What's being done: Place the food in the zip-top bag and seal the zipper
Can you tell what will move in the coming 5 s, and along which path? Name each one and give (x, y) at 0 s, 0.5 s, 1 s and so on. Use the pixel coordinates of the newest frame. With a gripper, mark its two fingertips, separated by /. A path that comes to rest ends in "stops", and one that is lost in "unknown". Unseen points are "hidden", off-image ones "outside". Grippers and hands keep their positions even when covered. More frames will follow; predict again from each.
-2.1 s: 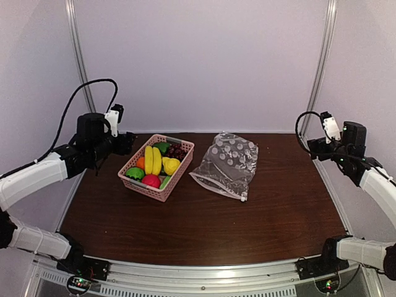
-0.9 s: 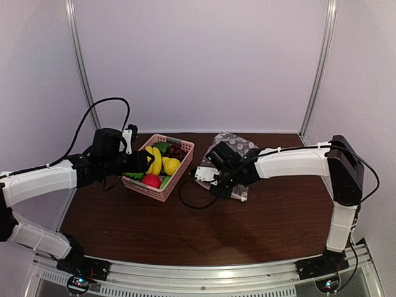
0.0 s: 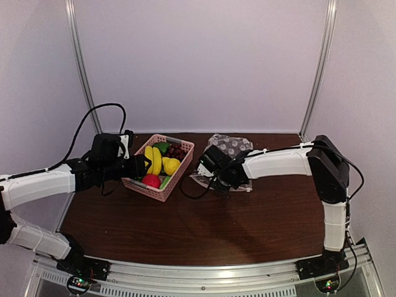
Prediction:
clear zip-top bag: (226, 163) (232, 143) (228, 144) (229, 147) (245, 144) (267, 138) (278, 134) (268, 148) (263, 147) (257, 147) (250, 149)
yellow banana bunch: (153, 160) (153, 160) hidden (153, 160) (153, 160) (153, 160) (153, 160) (154, 160) (153, 133) (178, 118) (229, 119)
robot's left gripper: (137, 163)/(151, 162) (172, 164)/(187, 163) (208, 153)/(220, 147) (221, 150)/(226, 147) (226, 151)/(232, 147) (209, 146)/(225, 147) (140, 153)/(157, 152) (143, 162)/(155, 160) (145, 152)/(151, 151) (177, 125)/(182, 125) (223, 126)/(227, 127)
robot's right gripper: (223, 177)/(223, 177) (246, 134)/(246, 134) (233, 143)/(233, 143) (232, 145)/(232, 145) (260, 125)/(260, 125) (287, 121)/(287, 121) (287, 127)/(287, 127) (273, 146)/(273, 146) (271, 148)/(271, 148) (260, 138)/(260, 138) (253, 138)/(253, 138)

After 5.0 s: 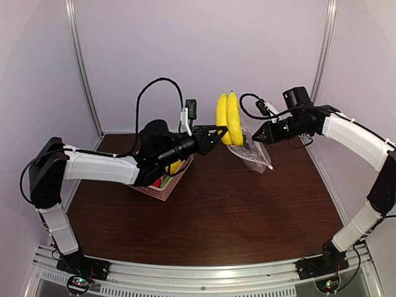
clear zip-top bag: (250, 148) (248, 155) (268, 154) (270, 149) (263, 143) (279, 136) (282, 155) (282, 155) (278, 155) (266, 157) (258, 161)
yellow banana bunch: (229, 119) (236, 114) (242, 119) (245, 141) (249, 161) (283, 150) (292, 162) (291, 162) (288, 163) (275, 167) (265, 172)
yellow lemon-like fruit: (173, 165) hidden (173, 165) (173, 165) (173, 165) (173, 165) (173, 165) (171, 164) (175, 149) (212, 138) (241, 147)
robot's left gripper: (222, 126)/(226, 127) (230, 123)/(235, 124) (236, 127)/(245, 129) (230, 118)/(245, 123) (172, 98)/(195, 100) (151, 156)/(170, 158) (160, 164)/(176, 160) (167, 167)/(179, 163) (158, 145)/(171, 140) (217, 141)/(228, 141) (234, 150)/(246, 150)
robot's right gripper: (254, 138)/(254, 138) (251, 136)/(251, 136) (254, 122)/(254, 122) (258, 119)/(258, 119) (276, 121)/(276, 121) (281, 130)/(281, 130) (277, 144)/(277, 144) (277, 145)/(277, 145) (276, 145)/(276, 145) (262, 140)/(262, 140) (252, 139)/(252, 139)

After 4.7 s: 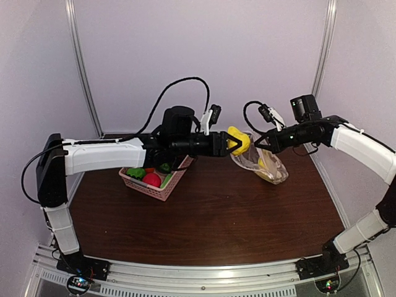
clear zip-top bag: (260, 159) (255, 163) (255, 161) (268, 145) (273, 150) (270, 154) (264, 152) (255, 154) (246, 157) (246, 156) (256, 156)
yellow banana bunch: (267, 170) (263, 174) (263, 176) (272, 168) (276, 166) (274, 166) (270, 169) (263, 174) (252, 179) (249, 180) (254, 183)
yellow lemon-like fruit: (238, 140) (244, 153) (253, 166) (265, 161) (268, 160) (264, 163) (262, 165) (254, 169) (242, 172) (241, 173) (247, 175)
red apple: (152, 181) (152, 181) (152, 181) (152, 181) (152, 181) (153, 181) (162, 159) (193, 131) (228, 126) (241, 141) (254, 157)
robot's left gripper: (230, 143)/(241, 143) (238, 149)/(250, 148) (227, 130)/(244, 131) (165, 145)/(184, 146) (144, 170)/(159, 171) (144, 178)/(161, 180) (149, 169)/(162, 171) (185, 124)/(197, 125) (220, 118)/(230, 118) (231, 138)/(243, 136) (227, 131)/(247, 132)
robot's right gripper: (256, 144)/(256, 144) (248, 141)/(248, 141) (252, 137)/(252, 137) (280, 119)/(280, 119) (282, 128)/(282, 128) (278, 142)/(278, 142) (277, 141)/(277, 141) (256, 131)/(256, 131) (250, 131)/(250, 131) (250, 129)/(250, 129) (256, 127)/(256, 127)

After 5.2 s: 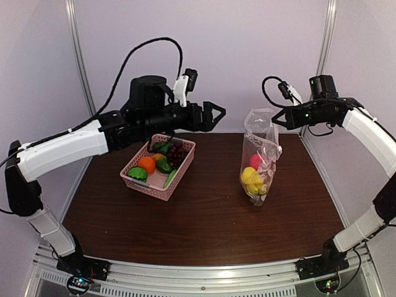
yellow banana bunch: (256, 184) (272, 172) (274, 170) (274, 171) (274, 171) (273, 172) (269, 175) (266, 177) stops
yellow lemon-like fruit: (249, 176) (262, 168) (263, 169) (263, 170) (263, 171) (262, 172) (258, 172) (254, 175) stops
red apple: (258, 163) (264, 151) (261, 153) (259, 153) (259, 154) (258, 155) (254, 157) (251, 160) (252, 161) (255, 159) (255, 160)
orange: (147, 165) (147, 165) (147, 165) (147, 165) hidden (173, 139) (230, 142) (249, 147) (249, 159) stops
robot's left gripper: (202, 109)/(225, 111) (143, 150)/(165, 154) (140, 159)/(159, 162) (139, 163)/(156, 167) (140, 160)/(153, 164) (163, 132)/(177, 134) (228, 141)/(238, 143) (242, 147)/(257, 147) (222, 124)/(241, 129) (145, 155)/(164, 158) (132, 170)/(150, 176)
robot's right gripper: (272, 120)/(272, 120) (270, 124)/(270, 124) (263, 139)/(263, 139) (264, 137)/(264, 137) (265, 138)/(265, 138) (265, 138)/(265, 138) (261, 135)/(261, 135) (260, 132)/(260, 132) (263, 130)/(263, 130) (274, 118)/(274, 118) (272, 131)/(272, 131)

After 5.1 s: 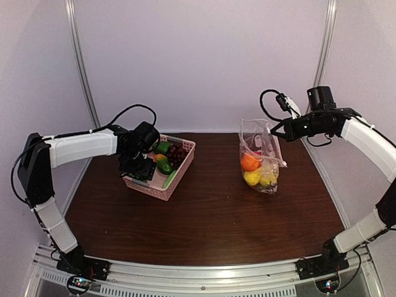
clear zip-top bag: (260, 156) (260, 156) (260, 156) (257, 157) (259, 156) (266, 163) (276, 143) (282, 156) stops
yellow banana bunch: (266, 178) (267, 178) (267, 178) (266, 178) (268, 177) (275, 185) (279, 164) (298, 170) stops
yellow lemon-like fruit: (252, 177) (254, 178) (254, 178) (252, 179) (255, 177) (262, 186) (270, 165) (288, 175) stops
red apple: (255, 160) (256, 161) (255, 161) (253, 161) (254, 160) (261, 166) (258, 151) (279, 160) stops
orange: (250, 161) (251, 163) (250, 163) (248, 165) (250, 163) (256, 168) (266, 154) (275, 165) stops
small green watermelon: (138, 175) (140, 174) (156, 160) (231, 131) (255, 139) (268, 148) (278, 143) (292, 155) stops
green and orange mango: (163, 164) (163, 164) (163, 164) (163, 164) (163, 164) (163, 164) (163, 164) (163, 164) (163, 164) (163, 164) (163, 149)
robot's left gripper: (131, 169)/(149, 175) (132, 171)/(147, 176) (147, 150)/(164, 155) (221, 125)/(235, 127) (245, 136)/(258, 135) (253, 141)/(270, 140) (195, 99)/(213, 97) (160, 158)/(176, 160) (153, 161)/(169, 161) (157, 164)/(169, 163) (152, 156)/(163, 155)
robot's right gripper: (272, 132)/(272, 132) (273, 131)/(273, 131) (272, 131)/(272, 131) (265, 131)/(265, 131) (265, 125)/(265, 125) (269, 123)/(269, 123) (295, 109)/(295, 109) (282, 135)/(282, 135) stops

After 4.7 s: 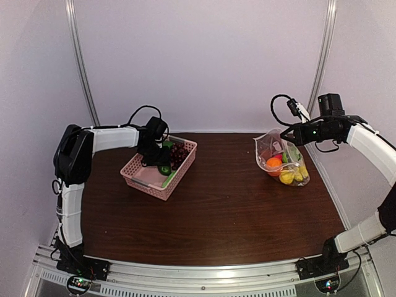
clear zip-top bag: (282, 158) (281, 158) (277, 159) (268, 159) (266, 161) (272, 153) (279, 157) (282, 160) stops
yellow banana bunch: (298, 172) (298, 172) (292, 176) (279, 182) (275, 187) (277, 184) (291, 179) (299, 176) stops
yellow lemon-like fruit: (286, 176) (286, 176) (280, 179) (268, 183) (264, 185) (267, 178) (281, 179) (288, 179) stops
red apple: (278, 161) (277, 161) (271, 164) (260, 167) hidden hidden hidden hidden hidden hidden hidden
orange: (274, 166) (273, 167) (267, 168) (256, 169) (253, 170) (258, 162) (268, 167) (273, 171) stops
small green watermelon: (291, 157) (291, 157) (285, 161) (273, 165) (272, 168) (279, 164) (288, 162) (293, 161) stops
green and orange mango: (163, 164) (163, 139) (246, 131) (264, 140) (264, 148) (270, 145) (275, 152) (278, 156) stops
robot's left gripper: (158, 163)/(168, 163) (157, 138)/(168, 136) (240, 130)/(249, 131) (258, 140)/(267, 141) (253, 139)/(273, 140) (220, 101)/(243, 105) (159, 147)/(178, 147) (168, 152)/(185, 150) (173, 154)/(182, 152) (171, 131)/(175, 131) (160, 144)/(176, 142)
robot's right gripper: (281, 136)/(281, 136) (280, 136)/(280, 136) (278, 133)/(278, 133) (274, 130)/(274, 130) (272, 127)/(272, 127) (291, 112)/(291, 112) (283, 127)/(283, 127) (281, 134)/(281, 134) stops

